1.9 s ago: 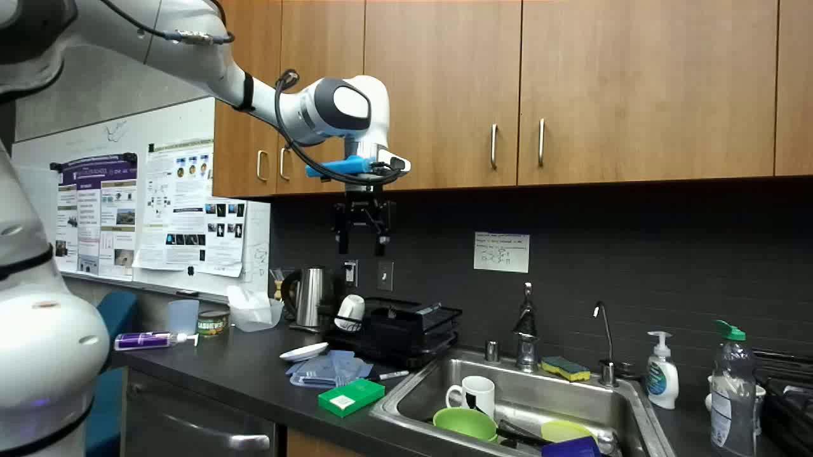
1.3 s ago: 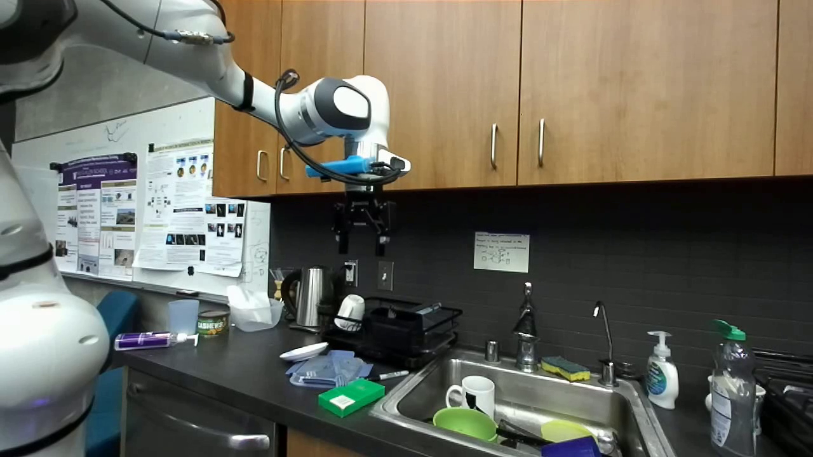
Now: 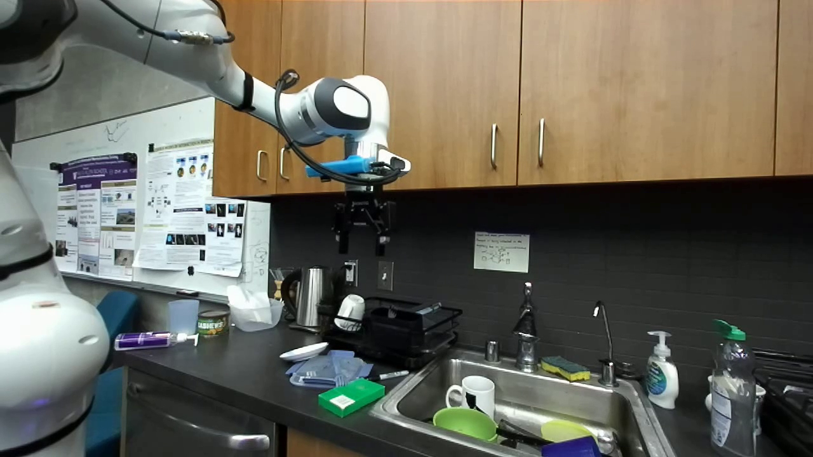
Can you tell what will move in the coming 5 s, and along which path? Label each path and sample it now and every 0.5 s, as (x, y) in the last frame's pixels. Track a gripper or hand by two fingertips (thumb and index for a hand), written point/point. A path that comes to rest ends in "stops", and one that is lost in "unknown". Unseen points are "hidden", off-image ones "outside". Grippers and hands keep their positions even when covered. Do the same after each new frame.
gripper: (380, 256)/(345, 254) (365, 258)/(331, 255) (334, 250)/(298, 251) (290, 229)/(252, 235) (279, 221)/(241, 227) (264, 213)/(228, 215) (259, 196)/(227, 196) (249, 185)/(220, 189) (245, 168)/(220, 180) (255, 161)/(233, 175) (263, 148)/(243, 161)

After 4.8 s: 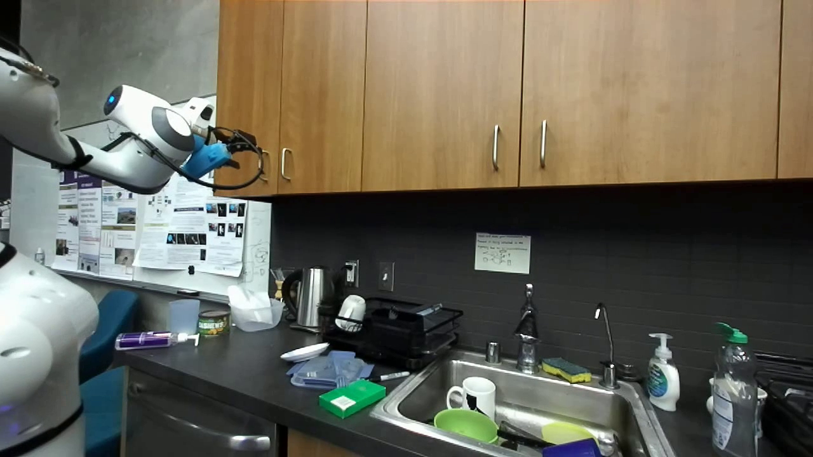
gripper: (261, 153)/(240, 167) (260, 146)/(240, 160) (261, 146)/(242, 158) (273, 149)/(255, 161) (272, 164)/(264, 169) (271, 168)/(271, 168) (275, 166)/(267, 170) (278, 160)/(268, 166) (280, 162)/(280, 162) (280, 159)/(280, 159) (271, 159)/(265, 161)

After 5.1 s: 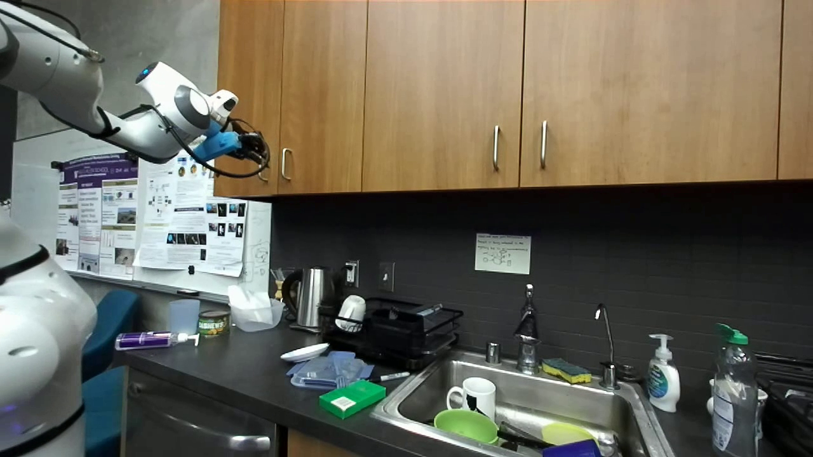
gripper: (270, 159)/(262, 162) (261, 155)/(241, 163) (250, 150)/(226, 159) (251, 151)/(227, 160) (251, 151)/(227, 160) (251, 151)/(227, 160) (251, 151)/(227, 161) (252, 151)/(229, 158) (251, 150)/(227, 153) (249, 151)/(226, 153) (259, 146)/(237, 148)

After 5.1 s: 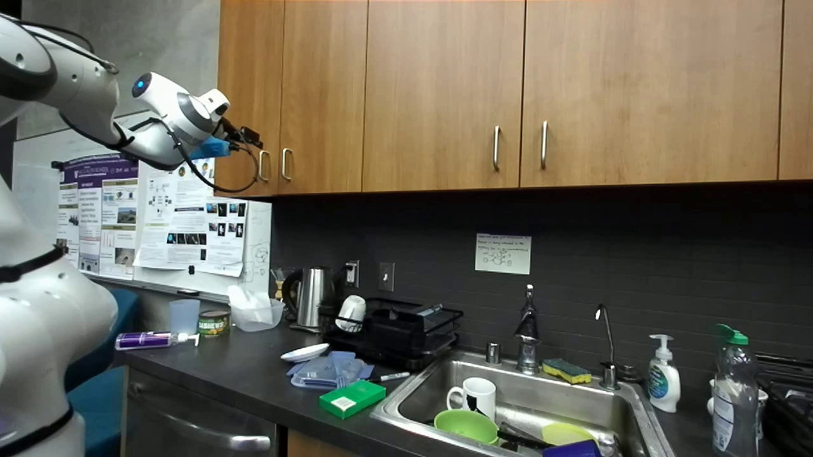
gripper: (261, 146)/(240, 149) (276, 160)/(255, 163) (276, 165)/(264, 166) (268, 160)/(268, 160) (275, 157)/(266, 159) (279, 156)/(261, 159) (286, 160)/(267, 163) (286, 165)/(278, 166) (287, 165)/(285, 165) (285, 163)/(282, 163) (279, 160)/(277, 160)

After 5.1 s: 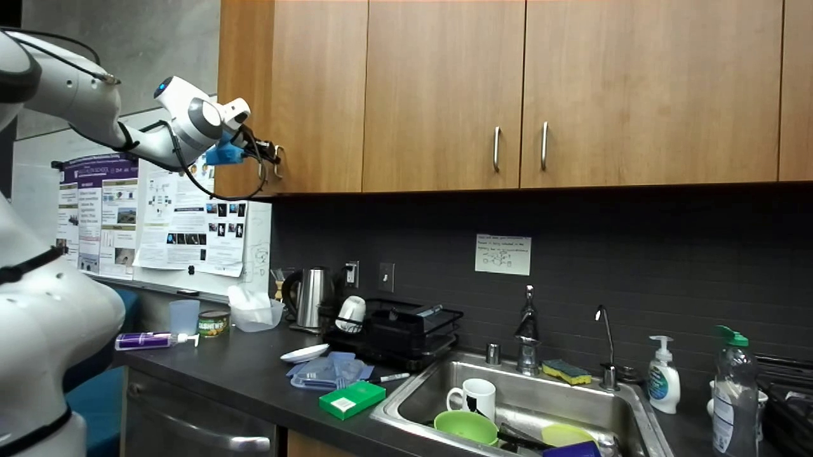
stainless steel electric kettle: (309, 297) (309, 297) (309, 297) (309, 297) (309, 297) (310, 297) (314, 297) (320, 296) (321, 279) (314, 255) (489, 278)
human hand: outside outside outside outside outside (309, 266)/(306, 274) (288, 276)/(291, 284) (291, 281)/(294, 289) (309, 266)/(311, 274) (327, 233)/(321, 245) (488, 213)/(479, 226)
gripper: (278, 160)/(276, 160) (276, 159)/(274, 159) (274, 158)/(272, 158) (271, 156)/(269, 156) (269, 154)/(266, 154) (267, 152)/(265, 152) (268, 149)/(265, 149) (277, 146)/(275, 146) stops

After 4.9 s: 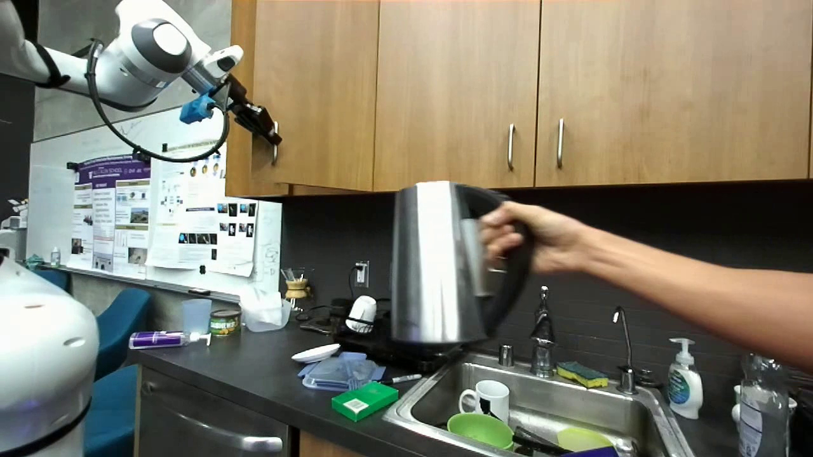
stainless steel electric kettle: (451, 263) (736, 379) (755, 378) (715, 381) (660, 406) (612, 389) (608, 370) (621, 354) (641, 344) (641, 350) (652, 383)
human hand: (488, 213)/(479, 226) outside (785, 271)/(773, 258) (744, 288)/(752, 318) (698, 354)/(719, 394) (686, 375)/(677, 407) (681, 390)/(666, 415) (687, 395)/(670, 415) (701, 389)/(683, 407) (702, 376)/(690, 394) (715, 345)/(724, 366)
gripper: (281, 143)/(279, 144) (282, 143)/(280, 143) (286, 142)/(283, 142) (288, 141)/(285, 141) (294, 134)/(286, 132) (300, 142)/(280, 133) (299, 144)/(274, 132) (293, 91)/(263, 79) (297, 68)/(268, 54) (297, 48)/(266, 34) (276, 52)/(245, 44)

